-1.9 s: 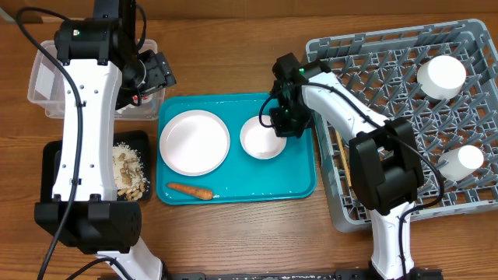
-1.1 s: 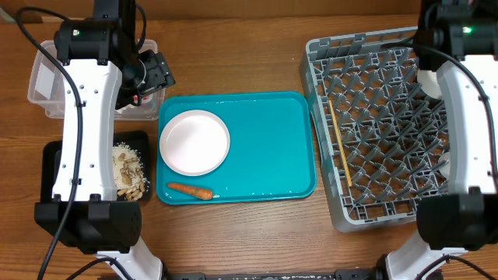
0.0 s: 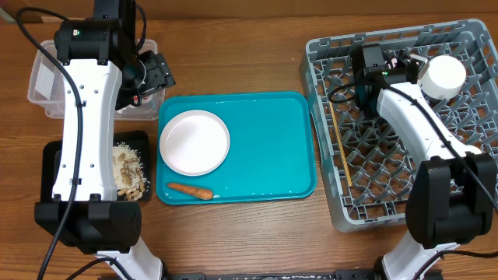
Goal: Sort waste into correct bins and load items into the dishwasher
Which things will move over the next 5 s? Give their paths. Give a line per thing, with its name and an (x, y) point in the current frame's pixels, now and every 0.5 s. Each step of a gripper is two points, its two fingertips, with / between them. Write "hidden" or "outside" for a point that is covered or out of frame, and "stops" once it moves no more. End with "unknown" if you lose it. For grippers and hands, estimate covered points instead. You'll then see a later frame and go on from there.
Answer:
pink plate: (195, 142) (195, 142) (195, 142) (195, 142) (195, 142) (195, 142) (205, 144) (239, 139) (299, 86) (341, 53) (356, 68)
robot's left gripper: (135, 100)/(168, 85) (135, 101)/(168, 86) (135, 102)/(168, 87) (135, 102)/(168, 87) (132, 110)/(168, 94) (104, 125)/(143, 103) (102, 126)/(140, 103) (102, 126)/(141, 103) stops
robot's right gripper: (413, 102)/(414, 103) (460, 97)/(460, 97) (436, 103)/(436, 103) (401, 114)/(425, 121) (335, 63)/(367, 65) (233, 120)/(257, 112) (231, 150)/(245, 145) (278, 134)/(278, 134) (323, 89)/(323, 89) (427, 56)/(427, 56) (392, 81)/(392, 81)

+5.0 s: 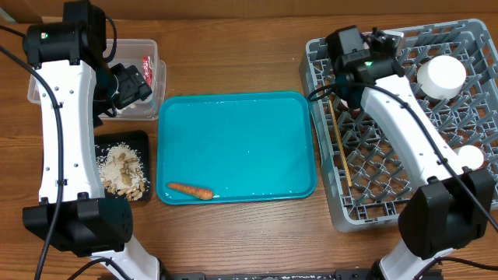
orange carrot: (191, 191) (191, 191) (191, 191) (191, 191) (191, 191) (191, 191) (194, 184) (195, 180) (174, 164) (120, 152) (83, 166)
robot's left gripper: (104, 123)/(143, 100) (104, 123)/(143, 99) (110, 124)/(148, 100) (153, 149)/(190, 127) (185, 183)/(213, 157) (192, 201)/(216, 174) (197, 192)/(212, 175) (199, 187)/(205, 180) (188, 181)/(193, 177) (113, 152)/(117, 146) (82, 177)/(85, 171)
robot's right gripper: (392, 81)/(392, 81) (341, 94)/(357, 95) (338, 76)/(377, 81) (437, 61)/(478, 85) (444, 77)/(483, 103) (441, 76)/(479, 103) (441, 76)/(479, 103) (441, 76)/(479, 103) (441, 76)/(479, 103) (441, 77)/(479, 103) (440, 80)/(478, 106)

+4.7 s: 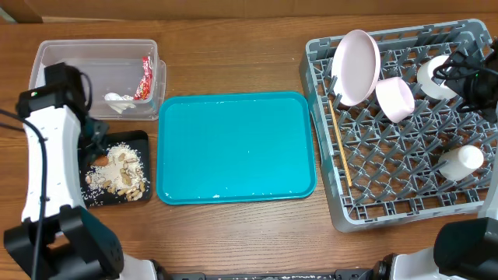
orange carrot: (87, 156) (81, 172) (75, 184) hidden hidden hidden (75, 184) stops
robot's left gripper: (90, 162)/(94, 155) (77, 182)/(80, 177) (81, 190)/(86, 183) (76, 172)/(88, 156) (125, 131)/(166, 117) (137, 145)/(183, 138) (119, 207)/(167, 197) (119, 211)/(166, 201) stops
robot's right gripper: (441, 78)/(478, 104) (438, 85)/(476, 111) (434, 96)/(473, 122) (418, 83)/(455, 105) (343, 106)/(381, 107) (372, 104)/(414, 107) (376, 173)/(422, 173) (381, 177)/(429, 179) (377, 167)/(426, 162) (360, 160)/(406, 149) (349, 163)/(391, 153)

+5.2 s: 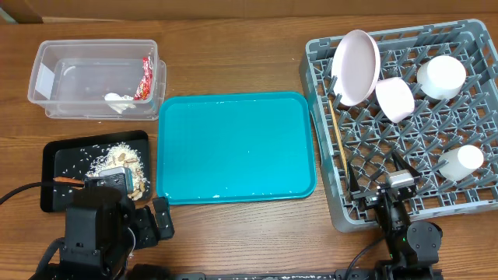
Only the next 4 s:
robot's left gripper: (118, 212)/(166, 201) (118, 212)/(166, 202) (118, 212)/(166, 201) (113, 173)/(157, 162) (113, 163)/(156, 156) (121, 168)/(163, 162) stops

